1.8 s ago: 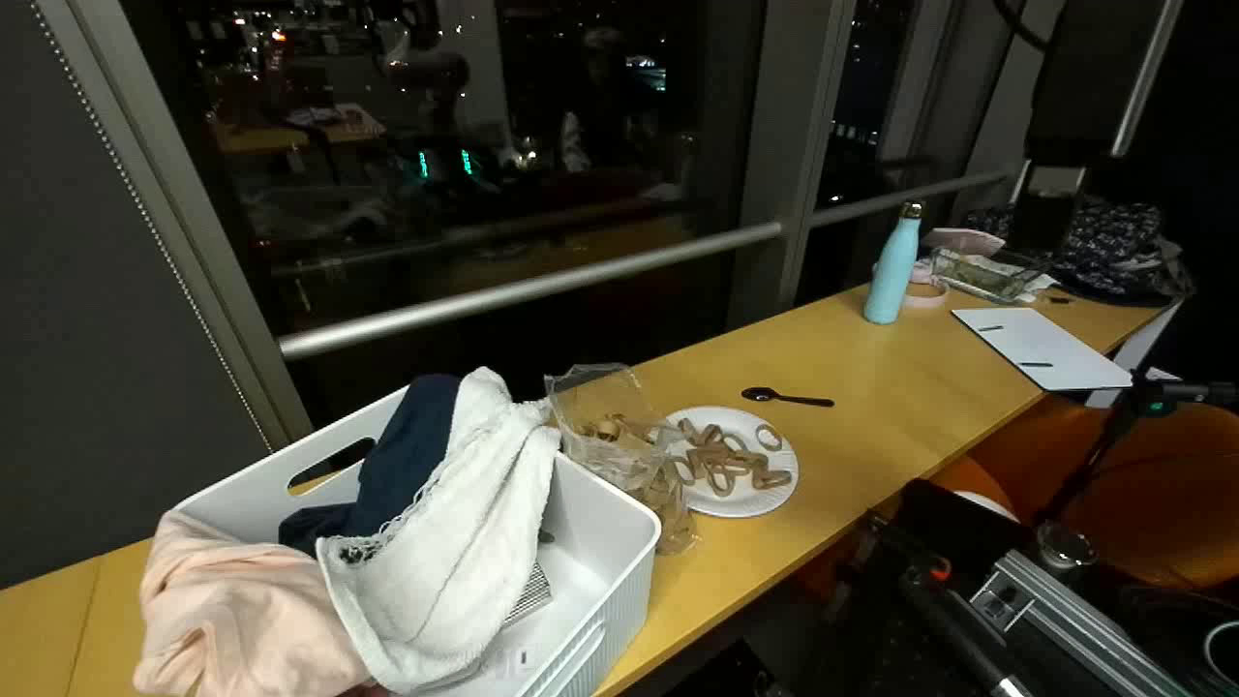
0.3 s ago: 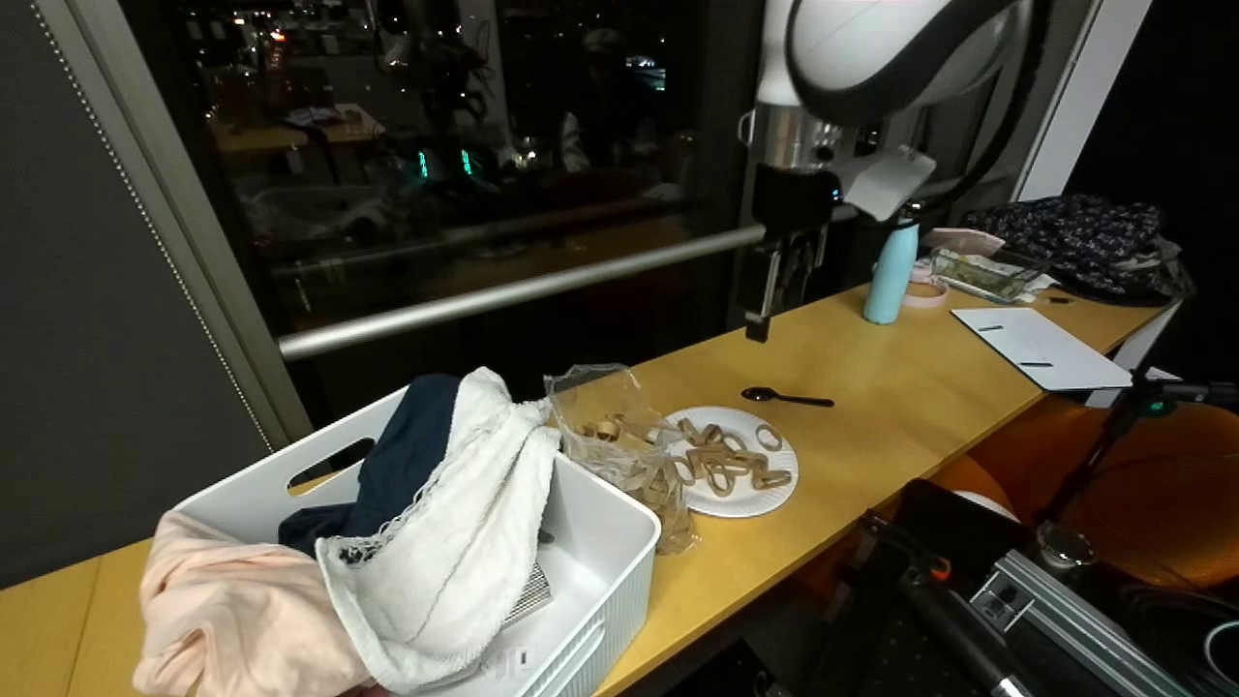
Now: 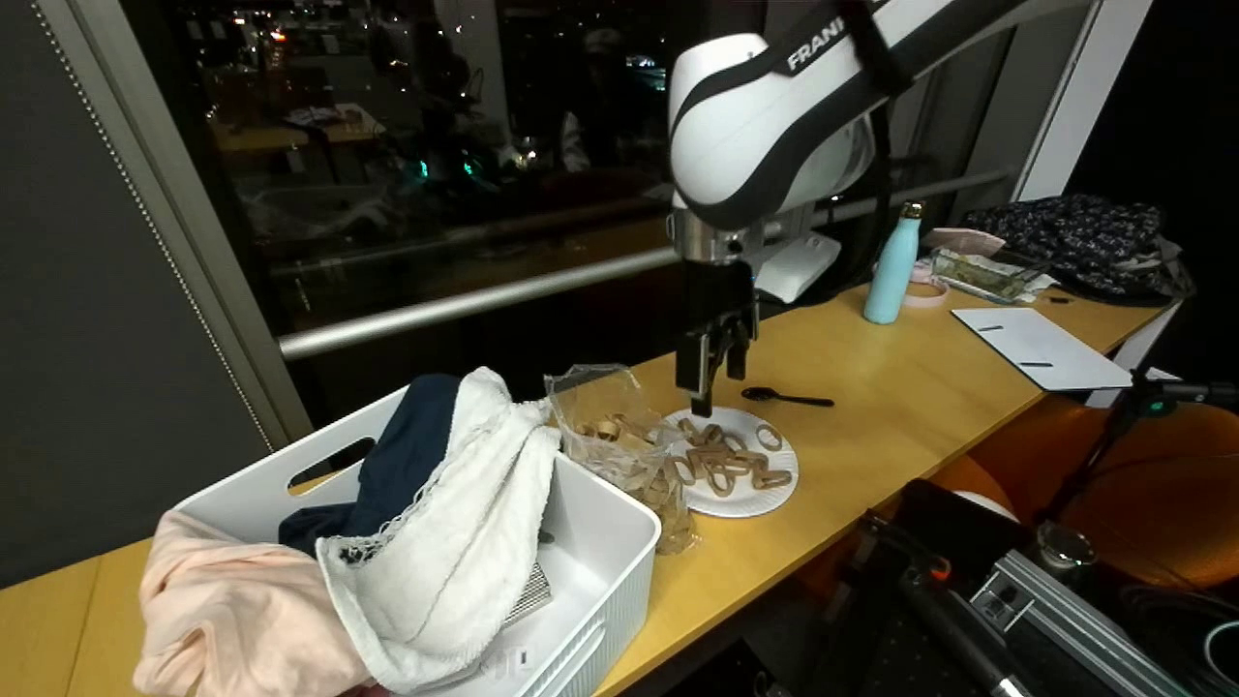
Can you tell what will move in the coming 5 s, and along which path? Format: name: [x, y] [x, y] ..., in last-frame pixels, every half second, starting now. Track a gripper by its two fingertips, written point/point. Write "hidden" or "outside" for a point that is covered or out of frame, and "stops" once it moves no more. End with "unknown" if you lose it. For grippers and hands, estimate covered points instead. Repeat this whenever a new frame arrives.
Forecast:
bunch of tan rubber bands: [724, 469] [724, 469] [724, 469] [724, 469] [724, 469] [724, 469] [724, 469] [724, 469] [732, 470] [731, 466] [750, 464]
gripper: [736, 378]/[705, 413] [758, 440]/[721, 478] [788, 441]/[742, 467] [764, 424]/[709, 442] [782, 460]/[724, 476] [789, 457]/[730, 471] [779, 436]/[721, 446] [754, 438]/[696, 449] [758, 467]/[709, 477] [739, 465]/[722, 467] [732, 468]/[729, 468]

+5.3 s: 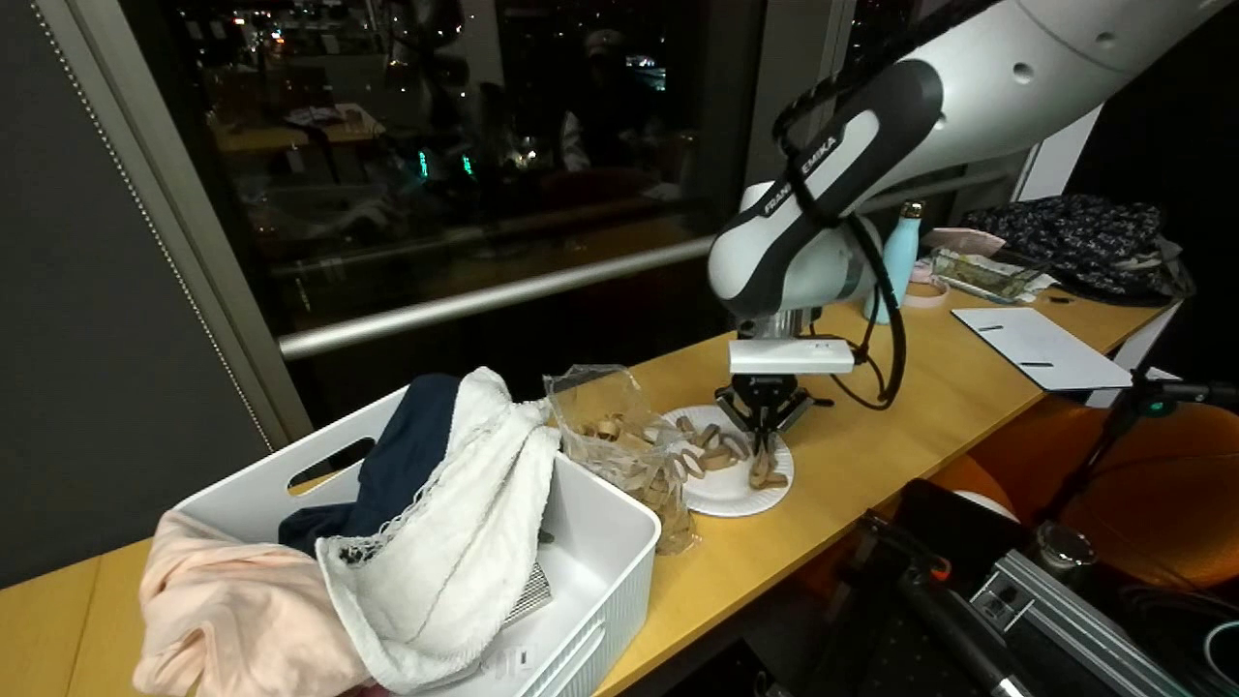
bunch of tan rubber bands: [763, 463] [760, 387] [741, 298] [672, 289] [614, 314] [594, 363] [598, 397] [603, 417] [610, 424] stops
gripper: [762, 453]/[759, 453] [764, 371]/[762, 371] [744, 286]/[741, 286] [672, 270]/[668, 270] [607, 293]/[603, 294] [582, 358]/[579, 359] [583, 394]/[580, 395] [608, 388]/[604, 389] [617, 385]/[601, 388] [644, 358]/[583, 369] [736, 324]/[662, 328]

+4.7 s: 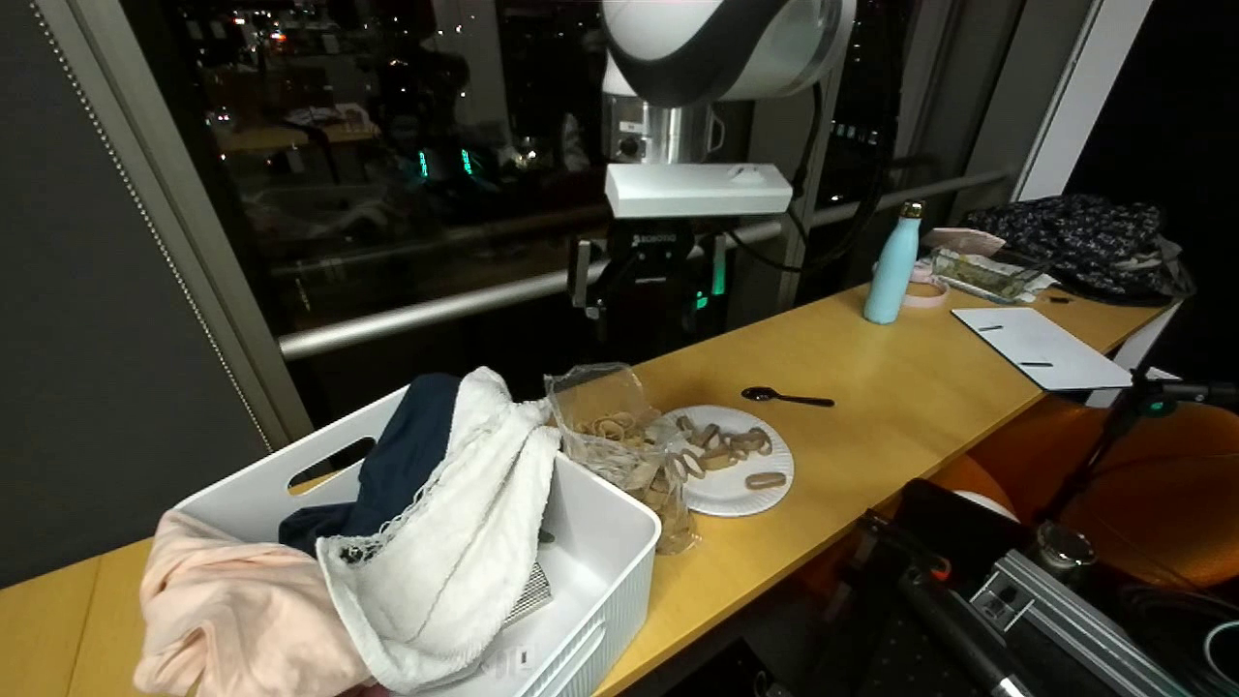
gripper: [685, 327]/[607, 336] [753, 345]/[684, 347] [755, 413]/[690, 415] [759, 428]/[697, 426] [759, 430]/[698, 424] [766, 438]/[706, 432] [759, 431]/[703, 423] [756, 440]/[701, 433] [758, 449]/[707, 441] [736, 441]/[716, 437] [728, 431]/[725, 430]

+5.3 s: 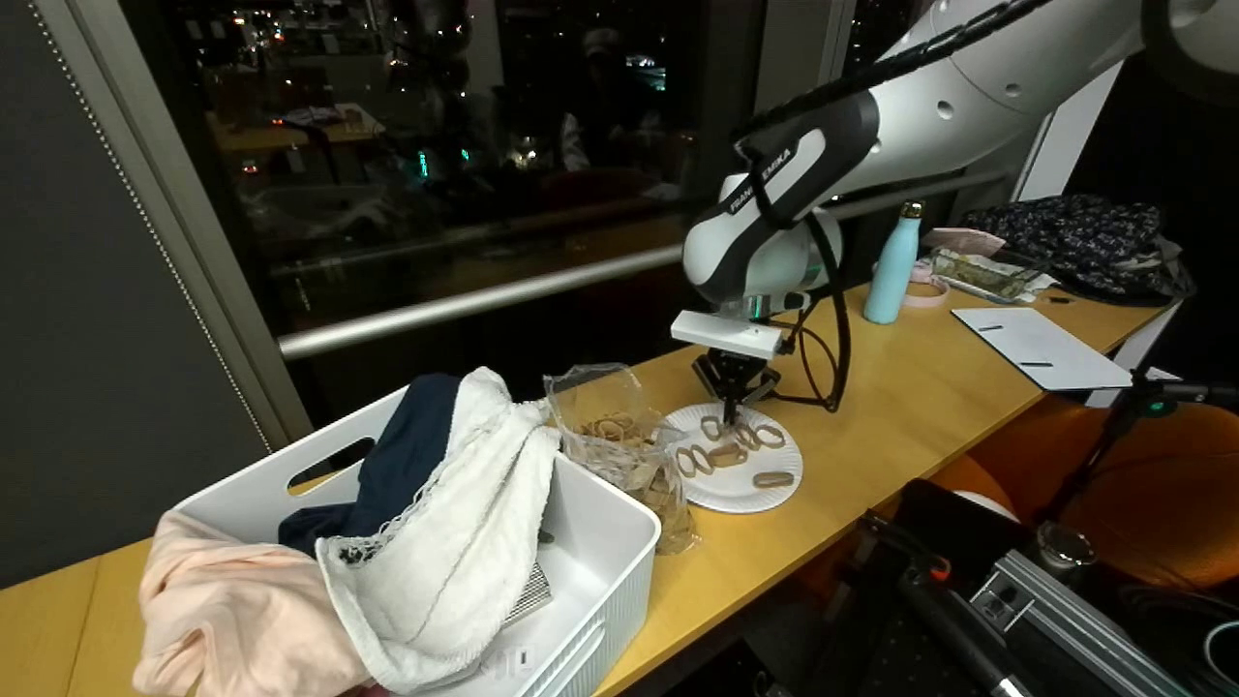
bunch of tan rubber bands: [732, 424] [744, 383] [722, 290] [630, 310] [576, 357] [568, 396] [588, 415] [597, 421] [606, 426] stops
gripper: [733, 422]/[731, 421] [745, 376]/[742, 375] [716, 281]/[713, 280] [620, 290]/[617, 290] [564, 350]/[560, 350] [560, 391]/[557, 391] [594, 396]/[590, 396] [625, 389]/[613, 389] [661, 367]/[606, 367] [770, 362]/[700, 350] [803, 410]/[738, 396]

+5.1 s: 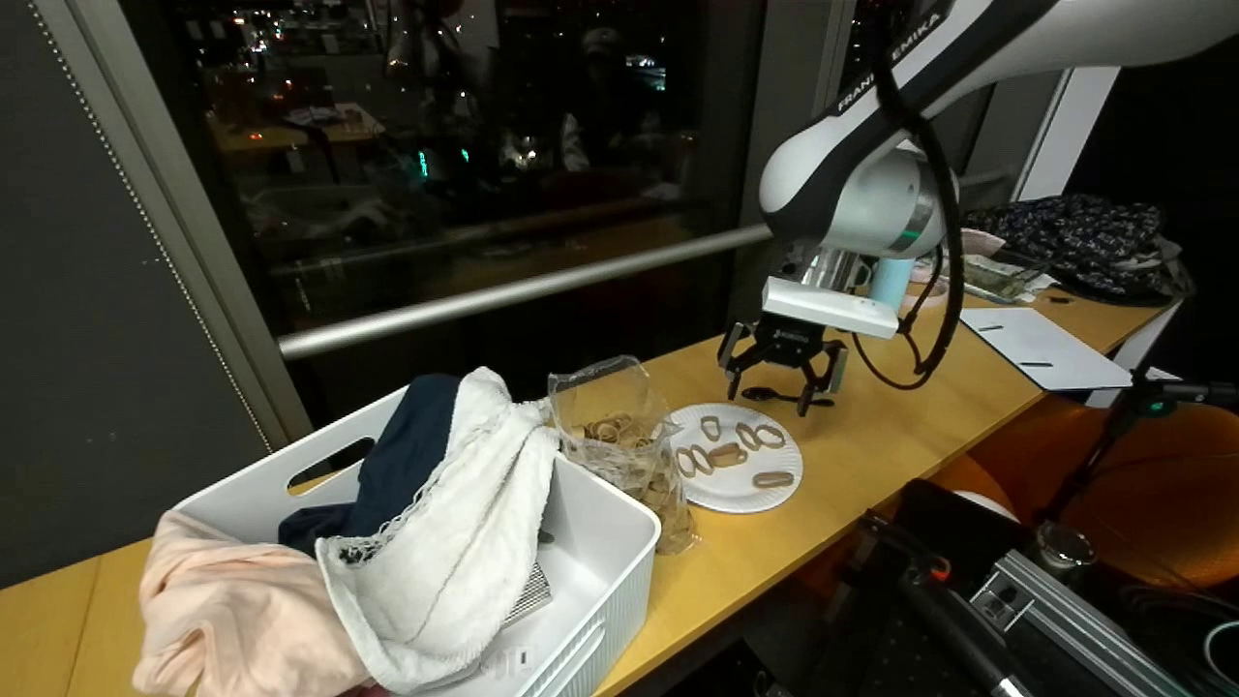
gripper: [799, 413]/[734, 399] [783, 438]/[721, 423] [783, 451]/[722, 436] [760, 442]/[701, 432] [764, 456]/[705, 448] [766, 462]/[709, 451] [767, 471]/[718, 454] [754, 468]/[712, 444] [748, 466]/[711, 436] [755, 467]/[723, 433] [754, 466]/[737, 446]

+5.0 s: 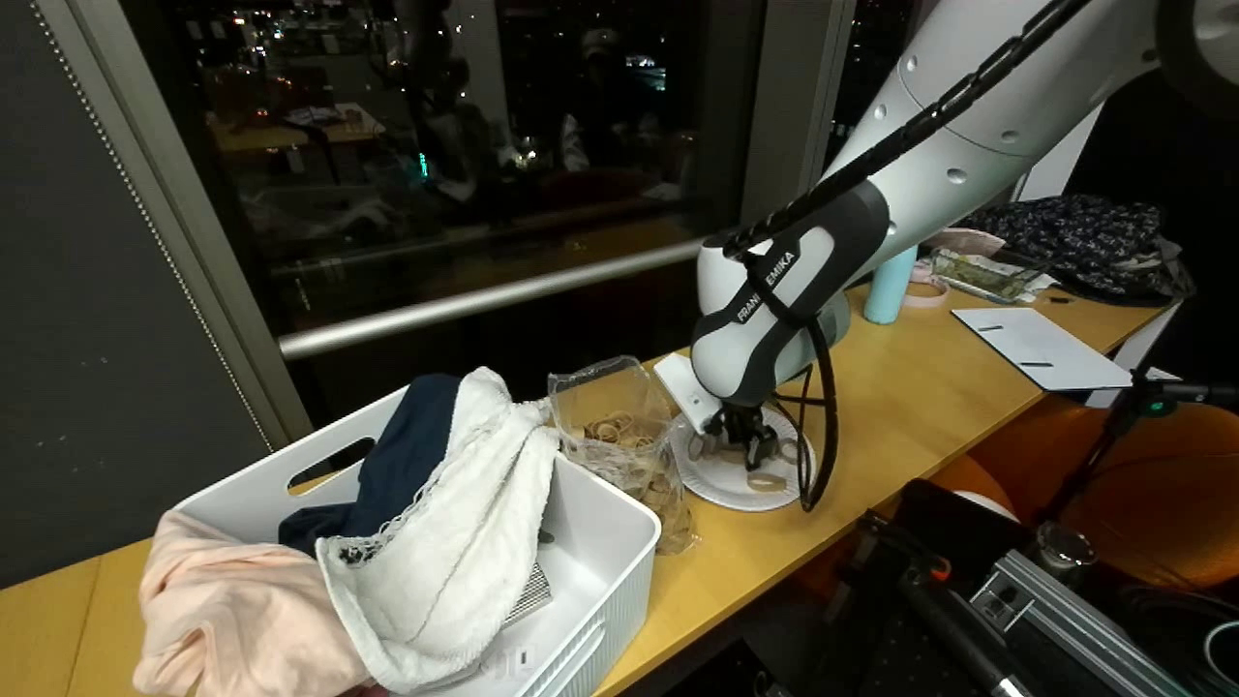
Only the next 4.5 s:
bunch of tan rubber bands: [736, 455] [739, 447] [753, 413] [760, 332] [692, 288] [630, 330] hidden hidden [622, 426] [623, 426]
gripper: [754, 466]/[737, 446] [746, 450]/[745, 449] [759, 419]/[758, 418] [769, 331]/[768, 330] [701, 266]/[699, 264] [646, 319]/[644, 317] [600, 361]/[598, 359] [613, 407]/[604, 400] [635, 375]/[586, 339] [729, 387]/[674, 334]

